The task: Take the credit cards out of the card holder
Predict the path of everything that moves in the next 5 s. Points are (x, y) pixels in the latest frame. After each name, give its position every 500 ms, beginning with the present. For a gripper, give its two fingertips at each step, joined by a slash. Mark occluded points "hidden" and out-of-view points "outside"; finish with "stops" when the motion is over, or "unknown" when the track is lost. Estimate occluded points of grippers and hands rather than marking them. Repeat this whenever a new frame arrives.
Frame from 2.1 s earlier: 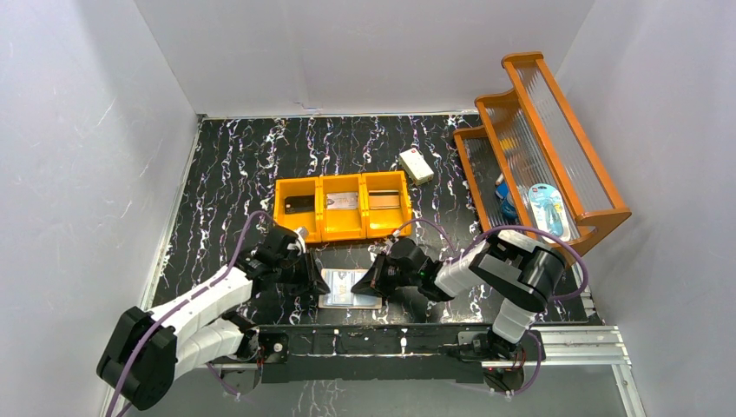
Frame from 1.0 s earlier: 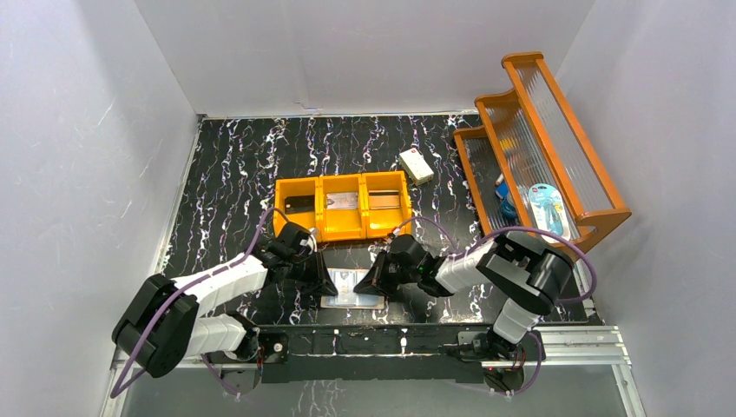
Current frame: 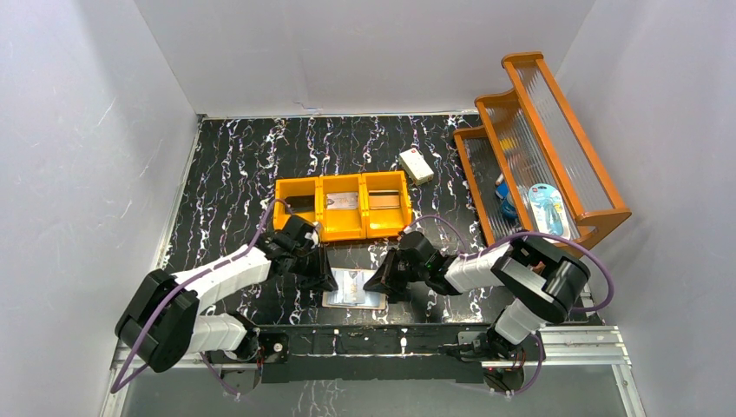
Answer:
robot's left gripper: (332, 288)/(336, 287) (347, 280)/(355, 278) (351, 294)/(355, 293) (351, 294)/(355, 293) (338, 288)/(347, 286) (344, 290)/(349, 289) stops

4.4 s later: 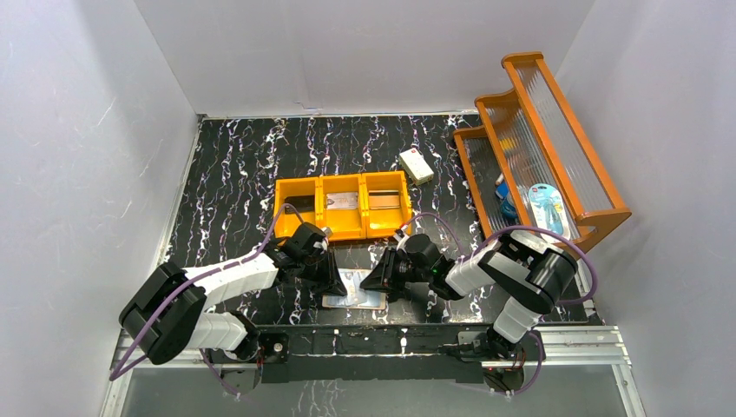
tan card holder with clear sleeves: (354, 289) (354, 289) (354, 289) (345, 288) (342, 288) (342, 288) (342, 288) (342, 288) (339, 288) stops
silver credit card: (368, 289) (368, 289) (368, 289) (359, 288) (355, 288) (355, 288) (355, 288) (356, 285) (357, 281) (359, 275) (364, 262)
robot's left gripper: (344, 293)/(346, 293) (344, 293)/(346, 293) (343, 292)/(348, 291) (339, 292)/(347, 291) (327, 290)/(339, 288) (328, 289)/(334, 288) (330, 293)/(333, 293) (331, 293)/(333, 293) (331, 293)/(334, 292) (318, 291)/(332, 288) (302, 272)/(330, 269)
robot's right gripper: (360, 284)/(364, 286) (363, 286)/(363, 286) (364, 286)/(364, 286) (360, 283)/(365, 285) (348, 276)/(356, 277) (344, 277)/(354, 279) (340, 280)/(349, 282) (344, 286)/(345, 286) (353, 285)/(354, 285) (358, 275)/(359, 275) (364, 272)/(365, 272)

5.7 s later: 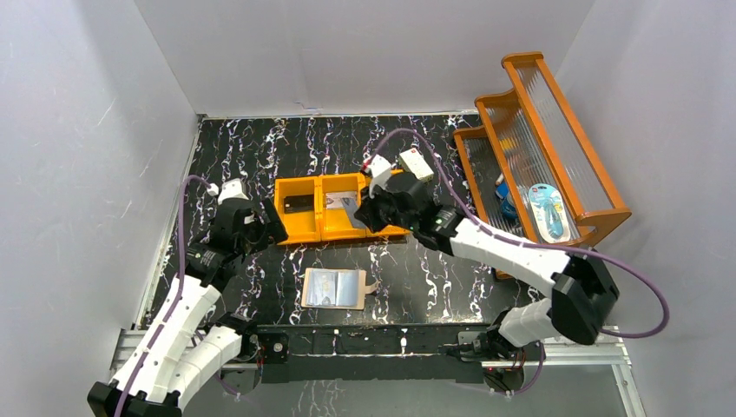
silver credit card: (353, 213) hidden hidden hidden hidden hidden hidden hidden hidden (342, 202) (342, 202)
robot's left gripper: (247, 239)/(280, 228) (241, 238)/(274, 225) (231, 240)/(265, 226) (223, 244)/(257, 227) (222, 245)/(255, 228) (222, 245)/(255, 228) (224, 245)/(257, 228) (221, 247)/(254, 229) stops
robot's right gripper: (356, 213)/(356, 213) (351, 201)/(351, 201) (345, 193)/(345, 192) (343, 192)/(343, 192) (343, 199)/(344, 192) (341, 205)/(345, 192) (321, 210)/(344, 199) (318, 257)/(343, 253) (317, 279)/(342, 276) (314, 286)/(337, 283) (324, 286)/(333, 285)

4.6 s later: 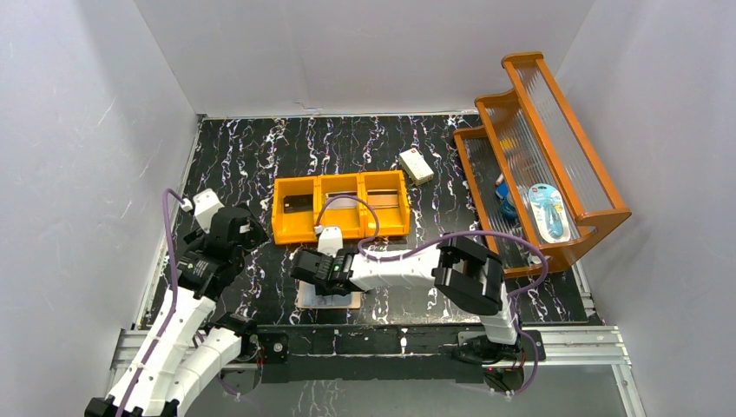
tan card holder with clear sleeves: (329, 289) (330, 289) (352, 289) stops
robot's left gripper: (218, 249)/(251, 230) (234, 249)/(267, 233) (271, 254)/(301, 244) (249, 245)/(282, 234) (242, 244)/(275, 231) (243, 244)/(276, 232) (291, 259)/(316, 250) (311, 278)/(330, 270) (326, 296)/(342, 293) (338, 289)/(347, 289) (350, 292)/(352, 292)
robot's right gripper: (323, 286)/(332, 284) (333, 284)/(335, 284) (363, 281)/(367, 280) (329, 276)/(352, 274) (335, 286)/(359, 285) (336, 285)/(358, 286) (339, 282)/(357, 286) stops

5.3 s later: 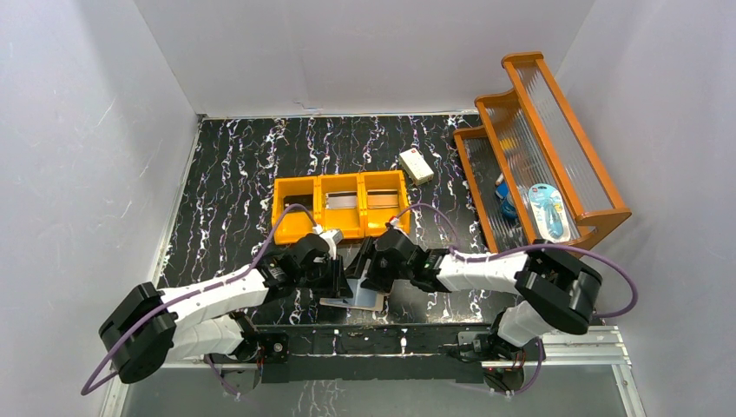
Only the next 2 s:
robot's left gripper: (350, 294)/(353, 294) (356, 292)/(366, 293) (339, 269)/(359, 273) (319, 279)/(343, 280) (330, 279)/(355, 281)
robot's right gripper: (343, 274)/(361, 284) (363, 264)/(382, 276) (374, 264)/(389, 275) (364, 274)/(378, 280) (368, 284)/(379, 289)

